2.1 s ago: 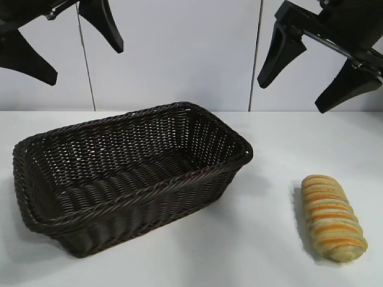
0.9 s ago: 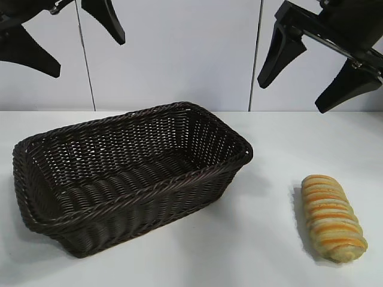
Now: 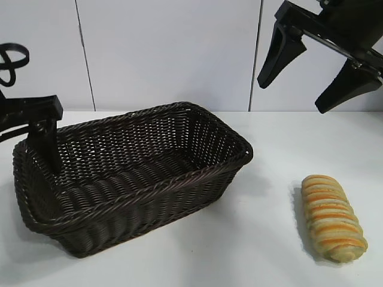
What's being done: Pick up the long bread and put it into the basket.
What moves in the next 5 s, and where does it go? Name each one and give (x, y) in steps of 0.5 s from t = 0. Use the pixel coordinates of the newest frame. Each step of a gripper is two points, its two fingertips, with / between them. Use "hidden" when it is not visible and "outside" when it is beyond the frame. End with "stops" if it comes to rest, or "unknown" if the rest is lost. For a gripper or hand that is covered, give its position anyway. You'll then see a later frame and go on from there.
dark wicker basket: (132, 176) (135, 176) (138, 176) (150, 172) (169, 164) (174, 152) (163, 150) (162, 154) (161, 156) stops
left gripper: (0, 182)/(57, 175) (12, 185)/(54, 182) (24, 187)/(50, 189) (44, 177)/(63, 180) (68, 158)/(86, 160) (79, 144)/(96, 146) (70, 146)/(86, 148) (57, 139)/(79, 141) (30, 107)/(66, 108) (3, 74)/(52, 76) outside

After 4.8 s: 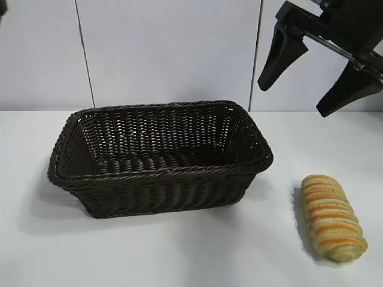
long striped bread: (333, 219) (333, 219) (333, 219) (333, 219) (333, 219) (333, 219) (333, 219) (333, 219) (333, 219) (333, 218) (340, 199)
right gripper: (262, 90)/(321, 116) (262, 89)/(321, 115) (262, 89)/(321, 115) (262, 89)/(321, 115) (272, 87)/(332, 110) (326, 59)/(380, 72) (371, 48)/(382, 60) (355, 113)/(382, 121) (338, 178)/(382, 183) (328, 205)/(364, 211) (335, 191)/(360, 195)

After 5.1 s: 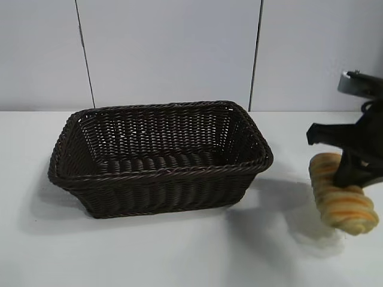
long striped bread: (342, 193) (337, 115) (284, 90) (193, 106) (178, 146) (170, 152) stops
right gripper: (338, 185)/(360, 188) (333, 106)/(355, 108) (281, 84)/(299, 83) (193, 106)/(202, 100) (182, 153)/(188, 143) (169, 152)/(178, 144) (144, 99)/(162, 89) (176, 42)/(228, 29) outside outside outside

